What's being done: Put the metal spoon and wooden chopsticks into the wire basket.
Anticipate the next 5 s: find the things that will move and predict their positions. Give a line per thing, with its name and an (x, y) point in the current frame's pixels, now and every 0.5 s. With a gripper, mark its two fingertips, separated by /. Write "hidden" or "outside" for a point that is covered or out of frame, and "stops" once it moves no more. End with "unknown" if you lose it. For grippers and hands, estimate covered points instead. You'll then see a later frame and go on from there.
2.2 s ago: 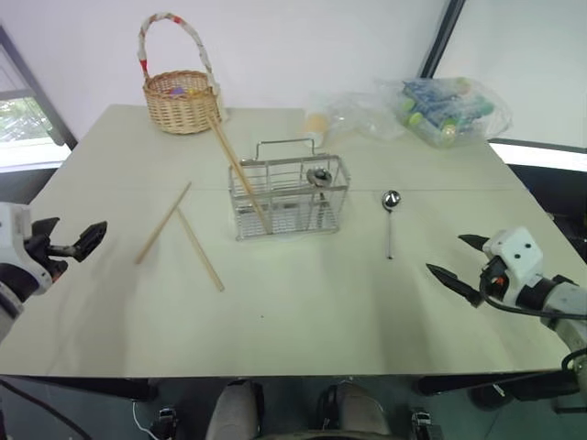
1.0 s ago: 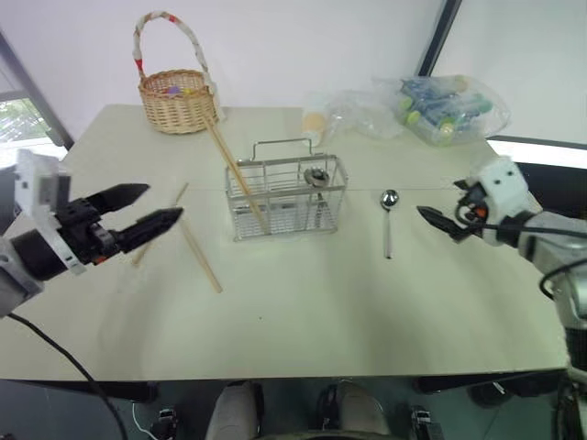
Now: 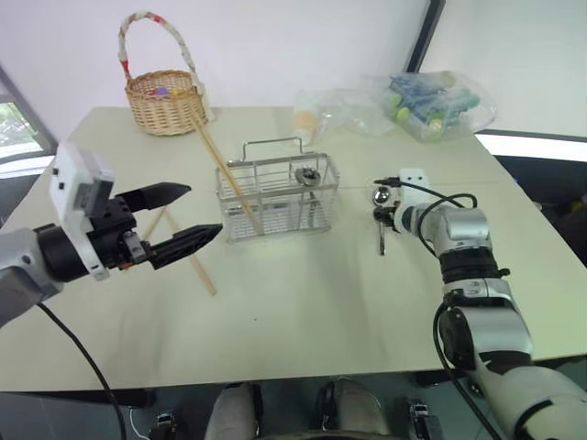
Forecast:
metal spoon: (382, 217) (390, 215) (392, 157) (335, 93) (322, 133) (323, 174) (325, 176) stops
wooden chopstick: (152, 227) (152, 227) (148, 229) (150, 228) (150, 227) (149, 228) (153, 227) (157, 225) (157, 225) (147, 216) (126, 144)
left gripper: (192, 188)/(223, 225) (188, 174)/(222, 212) (188, 163)/(223, 199) (191, 156)/(226, 192) (186, 150)/(223, 186) (159, 146)/(200, 176) (121, 173)/(160, 190) (128, 208)/(162, 219) (147, 224)/(169, 231) (142, 219)/(149, 220) (119, 139)/(125, 139)
right gripper: (396, 211)/(373, 214) (393, 205)/(385, 206) (396, 136)/(389, 137) (338, 74)/(330, 74) (336, 83)/(312, 83) (376, 55)/(337, 67) (377, 108)/(356, 148) (360, 177)/(351, 229) (365, 184)/(352, 235) (368, 184)/(354, 234) (370, 180)/(355, 229)

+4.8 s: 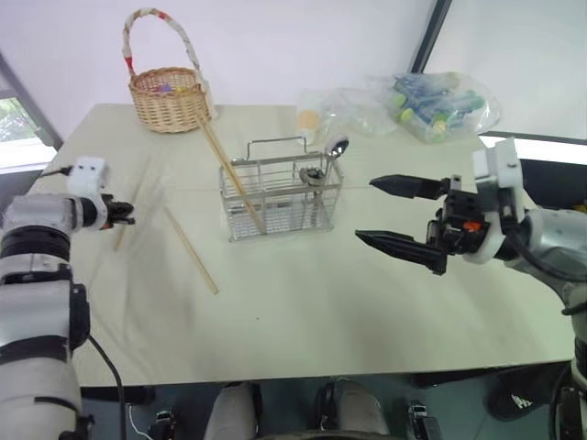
metal spoon: (327, 176) (330, 176) (330, 176) (331, 176) (332, 176) (333, 176) stops
wooden chopstick: (133, 203) (115, 55) (207, 55) (254, 91) (257, 148) (252, 165) stops
wooden chopstick: (191, 250) (194, 251) (194, 251) (195, 251) (196, 251) (197, 251) (198, 250) (198, 250) (188, 228) (139, 63) (186, 58)
left gripper: (129, 208)/(135, 208) (104, 35)/(111, 35) (199, 37)/(207, 36) (252, 106)/(260, 108) (246, 118)/(269, 123) (197, 118)/(234, 126) (151, 150)/(183, 156) (174, 208)/(200, 209) (177, 209)/(187, 209) (114, 41)/(122, 41) (160, 20)/(169, 20)
right gripper: (369, 182)/(354, 232) (373, 176)/(356, 225) (377, 172)/(359, 218) (381, 170)/(359, 214) (384, 163)/(361, 205) (381, 161)/(358, 201) (377, 160)/(355, 199) (377, 161)/(354, 200) (381, 161)/(357, 198) stops

